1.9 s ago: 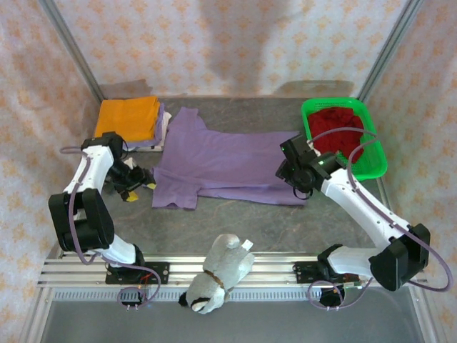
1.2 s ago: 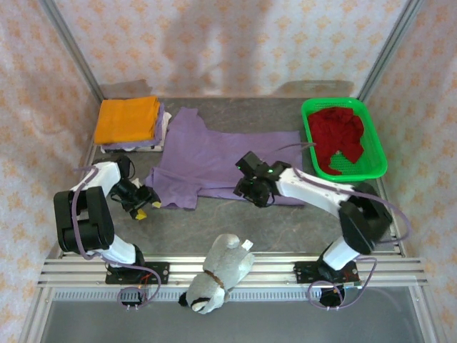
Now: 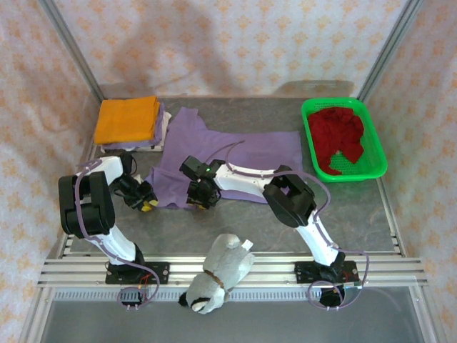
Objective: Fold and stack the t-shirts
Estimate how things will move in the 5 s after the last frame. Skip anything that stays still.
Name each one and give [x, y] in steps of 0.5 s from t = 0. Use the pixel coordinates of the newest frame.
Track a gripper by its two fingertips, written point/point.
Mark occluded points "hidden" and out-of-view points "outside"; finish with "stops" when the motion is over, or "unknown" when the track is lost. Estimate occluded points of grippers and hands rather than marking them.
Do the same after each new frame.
robot's left gripper: [151, 208]/[156, 205] [155, 206]/[155, 206] [152, 190]/[152, 190] [163, 166]/[163, 166] [170, 152]/[170, 152] [173, 149]/[173, 149] [175, 141]/[175, 141] [171, 141]/[179, 136] [168, 171]/[168, 171] [167, 188]/[167, 188] [164, 196]/[164, 195]
robot's right gripper: [193, 204]/[200, 206] [195, 205]/[196, 206] [194, 200]/[194, 200] [197, 175]/[197, 175] [202, 175]/[202, 175] [207, 168]/[207, 168] [206, 159]/[209, 161] [220, 155]/[226, 158] [242, 180]/[248, 182] [248, 195]/[254, 197] [252, 201]/[257, 203]

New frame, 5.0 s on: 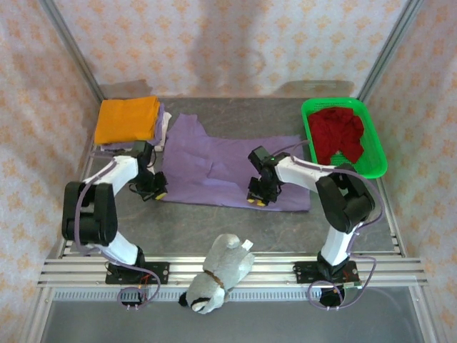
purple t-shirt: [225, 169] [225, 169] [225, 169] [225, 169] [224, 170] [221, 172] [219, 174] [219, 174] [221, 175] [226, 180] [229, 183]
robot's left gripper: [164, 196]/[164, 195] [152, 178]/[159, 175] [149, 185]/[156, 183] [153, 186]/[153, 186] [147, 193]/[147, 193] [145, 203]/[145, 203] [146, 208]/[146, 208] [145, 183]/[152, 181] [173, 195]/[181, 192] [183, 202]/[192, 199] [168, 172]/[177, 169]
robot's right gripper: [252, 201]/[257, 203] [252, 198]/[258, 200] [251, 196]/[257, 198] [251, 196]/[257, 198] [250, 196]/[257, 198] [252, 200]/[258, 203] [255, 209]/[261, 211] [256, 198]/[262, 200] [267, 205]/[273, 207] [274, 214]/[280, 216] [279, 217]/[285, 220]

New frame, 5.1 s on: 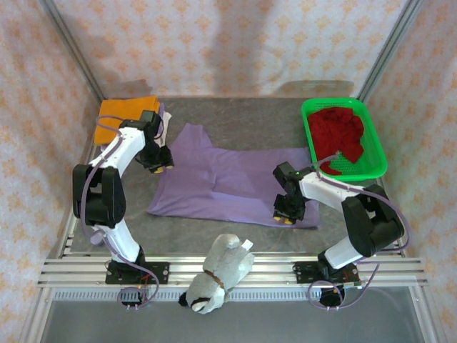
robot's left gripper: [163, 171]/[170, 168] [165, 173]/[166, 173] [160, 177]/[161, 177] [153, 181]/[155, 180] [158, 134]/[168, 132] [169, 134]/[179, 133] [172, 132]/[180, 131] [177, 133]/[177, 133] [176, 125]/[176, 125] stops
robot's right gripper: [279, 219]/[286, 221] [279, 216]/[285, 219] [277, 214]/[284, 217] [272, 204]/[281, 207] [274, 181]/[284, 184] [277, 181]/[287, 184] [277, 180]/[287, 183] [279, 173]/[289, 175] [282, 147]/[291, 148] [284, 146]/[291, 147] [284, 149]/[287, 149]

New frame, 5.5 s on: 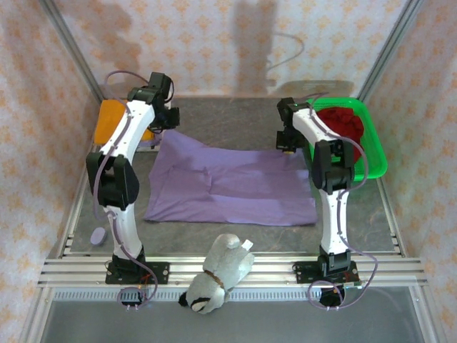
purple t-shirt: [225, 184] [228, 191] [231, 199] stops
robot's left gripper: [170, 126]/[170, 126] [161, 147]/[161, 147] [158, 167]/[158, 167] [156, 187]/[162, 186] [165, 188]/[175, 185] [177, 178]/[189, 175] [185, 180]/[194, 178] [190, 177]/[198, 177] [190, 178]/[191, 178] [194, 184]/[194, 184] [194, 204]/[201, 204]
robot's right gripper: [288, 152]/[288, 152] [297, 167]/[297, 167] [296, 187]/[297, 187] [295, 185]/[307, 188] [290, 182]/[303, 186] [264, 179]/[275, 183] [258, 174]/[269, 178] [258, 175]/[269, 179] stops

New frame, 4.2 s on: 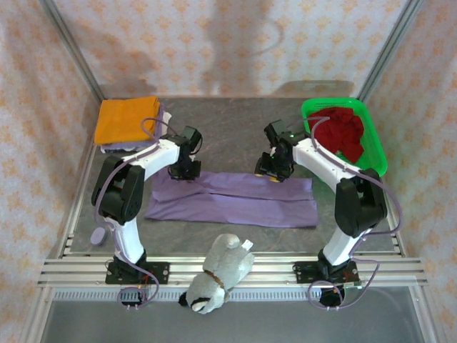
robot's left gripper: [190, 179]/[190, 179] [194, 193]/[194, 193] [192, 208]/[203, 208] [195, 178]/[195, 178] [188, 193]/[189, 193] [181, 211]/[181, 211] [180, 196]/[181, 196] [168, 206]/[168, 206] [170, 202]/[170, 202] [175, 199]/[175, 199] [179, 194]/[179, 194]
robot's right gripper: [259, 175]/[271, 178] [261, 176]/[272, 180] [260, 177]/[272, 181] [260, 177]/[271, 181] [260, 178]/[271, 181] [260, 178]/[271, 182] [260, 178]/[271, 182] [260, 178]/[271, 182] [259, 179]/[270, 183] [259, 187]/[270, 190] [264, 191]/[274, 195]

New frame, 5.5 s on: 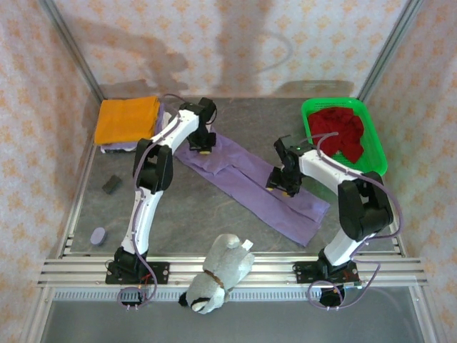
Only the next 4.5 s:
purple t-shirt: [253, 184] [253, 184] [253, 184] [261, 179] [269, 173] [270, 173] [268, 172] [260, 170] [241, 166] [240, 166]
robot's left gripper: [206, 153]/[206, 153] [194, 136]/[197, 135] [170, 179]/[175, 178] [167, 184]/[171, 182] [169, 188]/[174, 186] [176, 177]/[181, 175] [180, 178]/[185, 176] [179, 180]/[184, 178] [179, 186]/[184, 183] [198, 196]/[203, 195]
robot's right gripper: [271, 189]/[283, 194] [232, 159]/[251, 164] [201, 155]/[222, 160] [207, 141]/[227, 151] [235, 121]/[254, 133] [266, 175]/[292, 172] [269, 200]/[294, 200] [253, 196]/[277, 199] [220, 191]/[244, 194] [241, 189]/[266, 196]

